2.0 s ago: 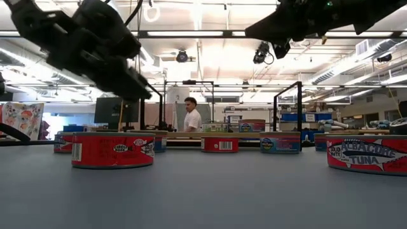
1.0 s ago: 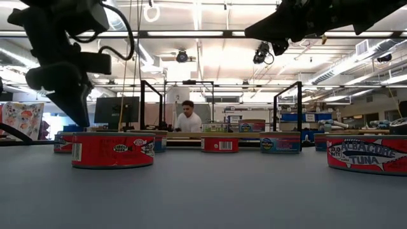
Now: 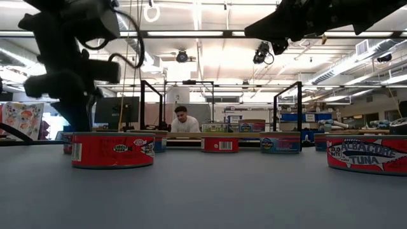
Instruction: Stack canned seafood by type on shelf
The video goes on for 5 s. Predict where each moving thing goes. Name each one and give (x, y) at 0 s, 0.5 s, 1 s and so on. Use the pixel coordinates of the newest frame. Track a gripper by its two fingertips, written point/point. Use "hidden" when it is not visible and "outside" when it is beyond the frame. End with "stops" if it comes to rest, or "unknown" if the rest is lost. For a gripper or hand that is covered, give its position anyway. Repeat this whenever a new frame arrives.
red tuna can: (85, 144) (120, 128) (184, 138) (217, 147) (225, 148) (227, 140) (225, 118) (233, 108) (228, 119) (221, 128) (222, 128)
robot's left gripper: (88, 138)/(88, 138) (122, 116)/(122, 116) (191, 122)/(191, 122) (225, 136)/(223, 136) (221, 138)/(218, 141) (220, 142)/(220, 142) (222, 100)/(222, 100) (240, 60)/(240, 60) (227, 79)/(227, 79) (221, 94)/(221, 94) (221, 96)/(220, 94)

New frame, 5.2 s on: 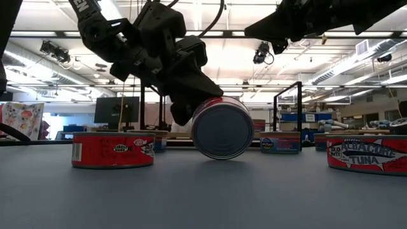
red tuna can: (222, 128) (224, 139) (226, 151) stops
robot's left gripper: (222, 99)/(221, 94) (225, 99)/(223, 87) (219, 106)/(215, 94) (206, 121)/(205, 118) (208, 129)/(208, 125) (205, 133)/(205, 128) (207, 132)/(209, 124) (207, 135)/(209, 127) (208, 132)/(210, 123) (204, 135)/(205, 127) (204, 136)/(206, 127)

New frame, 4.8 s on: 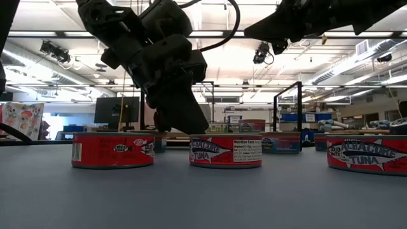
red tuna can: (226, 151) (226, 151) (228, 151) (215, 150) (211, 146) (211, 141) (211, 135) (211, 132) (211, 132) stops
robot's left gripper: (204, 136)/(206, 127) (208, 142)/(210, 134) (208, 144)/(210, 137) (208, 139)/(209, 138) (209, 138)/(209, 138) (210, 138)/(210, 138) (208, 140)/(208, 140) (207, 142)/(207, 142) stops
robot's right gripper: (245, 32)/(244, 33) (245, 32)/(244, 33) (245, 33)/(245, 34) (245, 33)/(245, 34) (245, 33)/(245, 34) (245, 33)/(245, 34) (245, 33)/(245, 34) (249, 32)/(248, 34) (256, 73)/(250, 73) (229, 113)/(223, 95) (224, 127)/(221, 111)

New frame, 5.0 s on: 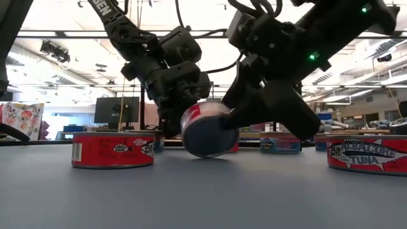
red tuna can: (210, 129) (212, 122) (226, 95) (196, 81) (191, 94) (180, 111) (178, 120) (178, 124) stops
robot's left gripper: (204, 144)/(204, 144) (208, 128)/(208, 125) (201, 62)/(200, 57) (181, 43)/(178, 37) (176, 36)/(174, 32) (175, 39)/(173, 35) stops
robot's right gripper: (224, 127)/(221, 111) (229, 119)/(226, 107) (238, 91)/(237, 82) (204, 79)/(205, 71) (197, 93)/(198, 85) (182, 113)/(183, 104) (181, 120)/(185, 110) (183, 127)/(189, 115) (180, 112)/(186, 110) (175, 123)/(175, 123) (179, 121)/(179, 121)

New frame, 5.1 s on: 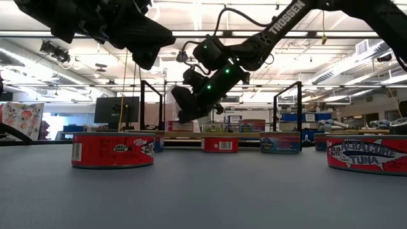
robot's left gripper: (174, 38)/(171, 34) (180, 61)/(180, 59) (176, 79)/(176, 79) (182, 103)/(182, 103) (180, 121)/(180, 121) (180, 122)/(180, 122) (184, 110)/(184, 110) (201, 94)/(201, 94) (187, 90)/(187, 90) (154, 89)/(154, 89) (139, 97)/(138, 96)
robot's right gripper: (180, 121)/(180, 121) (192, 99)/(192, 99) (217, 89)/(217, 89) (228, 53)/(228, 53) (229, 54)/(229, 54) (230, 54)/(230, 54) (230, 55)/(230, 55) (231, 55)/(231, 55) (236, 57)/(236, 57) (251, 61)/(251, 62) (254, 73)/(254, 74)

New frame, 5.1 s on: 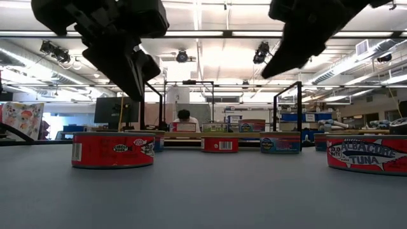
robot's left gripper: (140, 99)/(138, 98) (165, 92)/(164, 92) (185, 90)/(185, 90) (190, 85)/(190, 85) (191, 85)/(191, 85) (193, 83)/(193, 82) (189, 71)/(189, 71) stops
robot's right gripper: (264, 76)/(264, 77) (357, 111)/(360, 110) (389, 132)/(398, 128) (393, 143)/(397, 141) (357, 130)/(358, 130) (382, 110)/(382, 110) outside (376, 130)/(376, 130) outside (368, 140)/(368, 140) (385, 140)/(385, 140)

